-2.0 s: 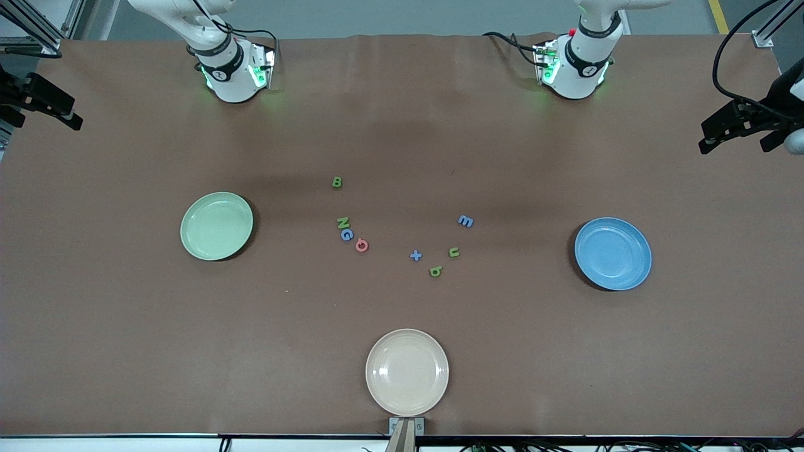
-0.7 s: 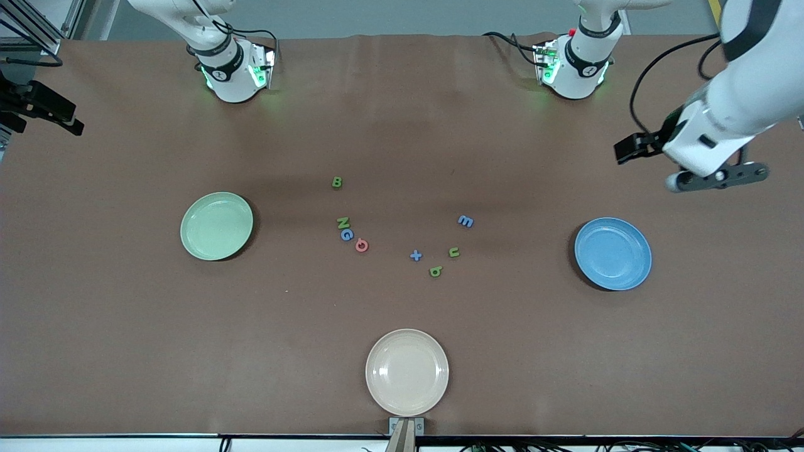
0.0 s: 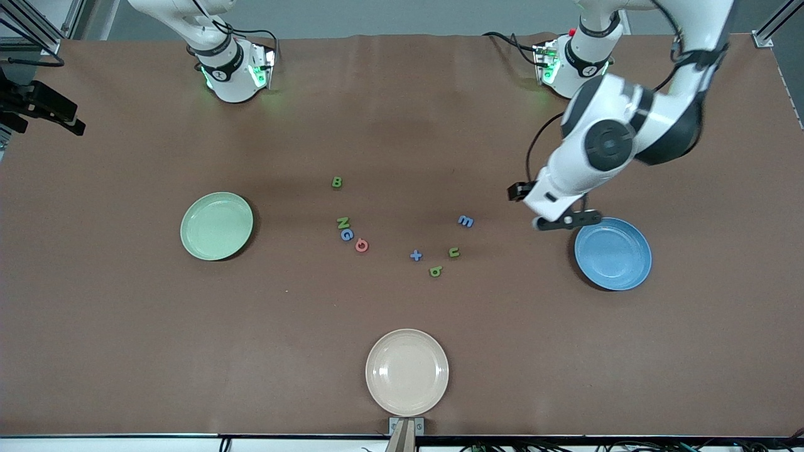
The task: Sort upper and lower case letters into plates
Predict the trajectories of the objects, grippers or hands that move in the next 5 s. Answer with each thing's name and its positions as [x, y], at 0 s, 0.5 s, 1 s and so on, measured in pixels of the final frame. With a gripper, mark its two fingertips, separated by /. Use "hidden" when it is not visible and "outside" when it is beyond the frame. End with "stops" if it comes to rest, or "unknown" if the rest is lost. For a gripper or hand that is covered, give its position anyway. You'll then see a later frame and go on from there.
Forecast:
blue letter m: [465, 221] [465, 221] [465, 221] [465, 221] hidden hidden hidden hidden hidden hidden [599, 252]
robot's left gripper: [519, 198]/[557, 193] [482, 216]/[513, 206] [468, 233]/[489, 213] [460, 232]/[476, 211] [459, 231]/[470, 217] [479, 242]/[485, 235] [560, 258]/[569, 252] [605, 256]/[618, 248] [574, 266]/[602, 245] [492, 263]/[514, 238] [445, 258]/[469, 239]
robot's right gripper: [28, 128]/[82, 130] [33, 130]/[86, 131] [42, 133]/[94, 133] [58, 162]/[106, 163] [118, 200]/[162, 203] [226, 201]/[263, 209] [284, 193]/[318, 198] [311, 175]/[342, 180] [322, 183]/[347, 189] [324, 184]/[347, 189] [331, 180]/[349, 184]

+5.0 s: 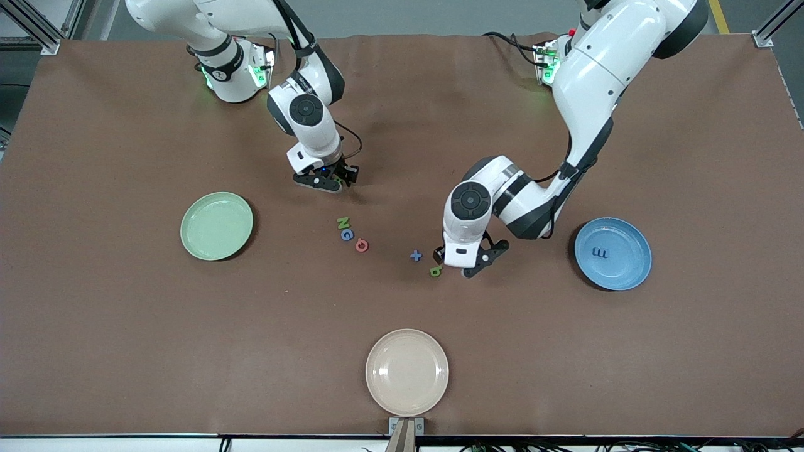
robot's left gripper: [445, 258]/[470, 239] [443, 262]/[462, 248] [443, 261]/[458, 251] [452, 262]/[460, 256] [531, 272]/[540, 266] [595, 257]/[604, 251] [610, 262]/[626, 250] [546, 271]/[571, 246] [470, 273]/[488, 245] [435, 279]/[449, 253] [430, 282]/[442, 259]
robot's right gripper: [330, 180]/[349, 184] [331, 181]/[347, 185] [335, 183]/[343, 185] [315, 193]/[324, 196] [235, 217]/[245, 218] [215, 218]/[225, 219] [210, 216]/[233, 218] [238, 211]/[270, 220] [297, 211]/[326, 227] [311, 225]/[338, 241] [310, 227]/[337, 243]

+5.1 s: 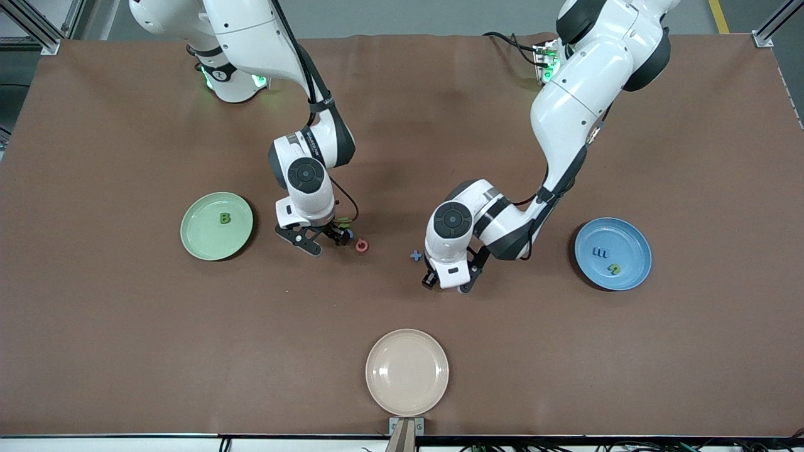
green letter N: [343, 222] hidden hidden hidden hidden hidden hidden hidden hidden [201, 230] [201, 230]
blue letter G: [347, 235] hidden hidden [360, 226] [361, 225] stops
robot's left gripper: [431, 282]/[443, 261] [431, 277]/[438, 265] [457, 274]/[464, 262] [533, 266]/[542, 255] [600, 259]/[610, 250] [581, 262]/[603, 243] [471, 258]/[494, 235] [426, 274]/[445, 248] [410, 268]/[428, 245] [411, 261]/[423, 245] [414, 258]/[419, 251]
robot's right gripper: [311, 227]/[338, 242] [319, 223]/[346, 237] [329, 218]/[353, 233] [334, 218]/[353, 233] [339, 222]/[350, 230] [341, 223]/[349, 229] [332, 221]/[340, 228] [264, 231]/[274, 235] [204, 233]/[215, 235] [183, 231]/[199, 233] [208, 224]/[238, 232]

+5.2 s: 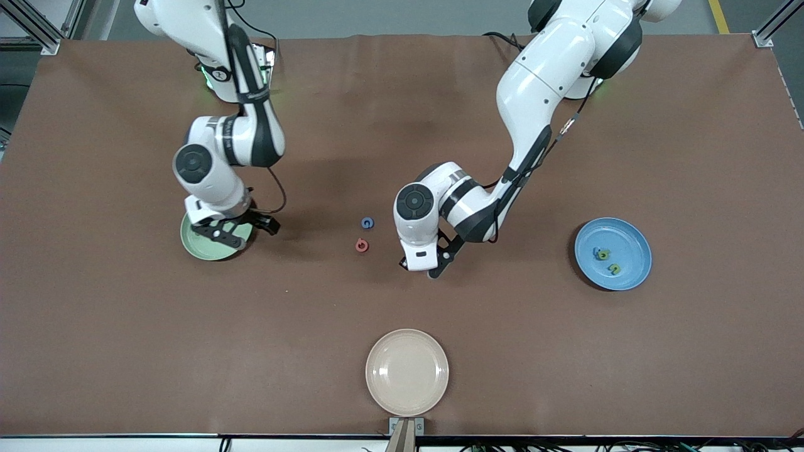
blue letter G: [367, 222] [367, 222] [367, 222] [367, 222] [367, 222] hidden [281, 235] [229, 231] [230, 229] hidden hidden
robot's left gripper: [418, 261]/[423, 254] [475, 280]/[482, 272] [564, 273]/[572, 265] [607, 254]/[614, 247] [610, 261]/[627, 242] [636, 276]/[663, 249] [696, 265]/[741, 247] [729, 213]/[787, 205] [702, 158]/[757, 155] [690, 152]/[744, 151] [689, 152]/[743, 151]
robot's right gripper: [241, 221]/[271, 232] [301, 206]/[327, 220] [340, 204]/[364, 221] [353, 212]/[376, 229] [361, 216]/[375, 227] [360, 220]/[369, 227] [291, 231]/[302, 236] [224, 228]/[236, 231] [224, 224]/[236, 227] [224, 218]/[255, 226] [289, 222]/[318, 236]

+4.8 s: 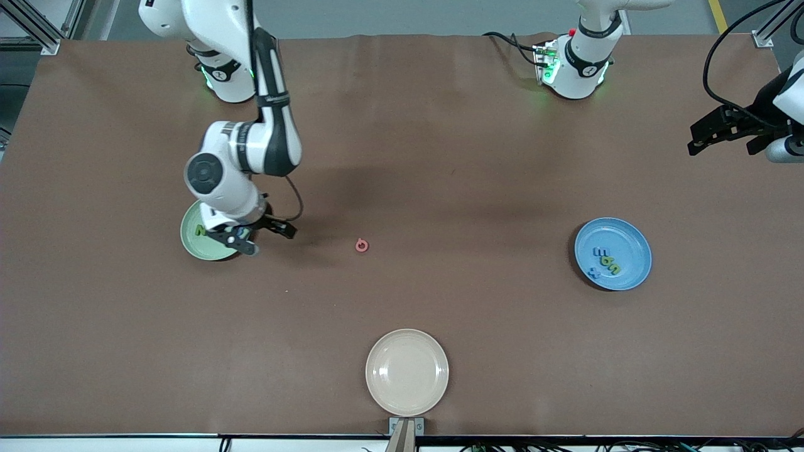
red letter Q: [362, 245] [362, 245] hidden [362, 245] hidden hidden [245, 240] hidden hidden [225, 218] [225, 218]
robot's left gripper: [691, 152]/[745, 151] [682, 151]/[736, 151] [682, 150]/[736, 150] [681, 152]/[735, 152] [682, 160]/[736, 158] [680, 164]/[733, 163] [682, 165]/[735, 163] [684, 166]/[737, 164] stops
robot's right gripper: [261, 222]/[290, 235] [328, 226]/[354, 242] [346, 234]/[371, 250] [354, 240]/[372, 251] [359, 243]/[369, 249] [289, 241]/[301, 246] [231, 233]/[244, 234] [215, 223]/[227, 223] [217, 219]/[228, 220] [216, 217]/[233, 218] [204, 224]/[235, 224]

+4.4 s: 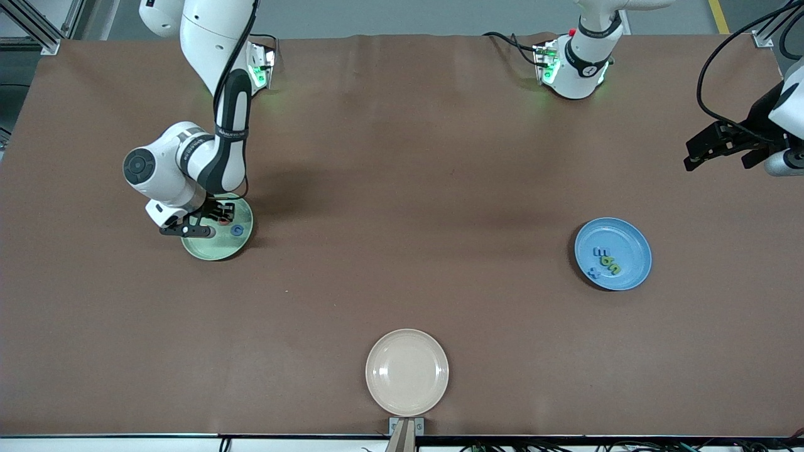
robot's left gripper: [688, 167]/[741, 165] [687, 169]/[740, 166] [688, 169]/[740, 167] [692, 169]/[745, 166] [694, 167]/[747, 164] [694, 165]/[747, 161] [700, 164]/[754, 160] [713, 160]/[768, 155] [709, 157]/[763, 152] [702, 150]/[757, 147] [702, 149]/[757, 146]
robot's right gripper: [218, 218]/[231, 218] [206, 220]/[237, 221] [175, 233]/[208, 234] [140, 243]/[177, 247] [117, 255]/[158, 260] [80, 241]/[126, 244] [63, 207]/[110, 208] [57, 200]/[105, 201] [44, 195]/[92, 198] [50, 176]/[100, 176] [49, 154]/[100, 154]

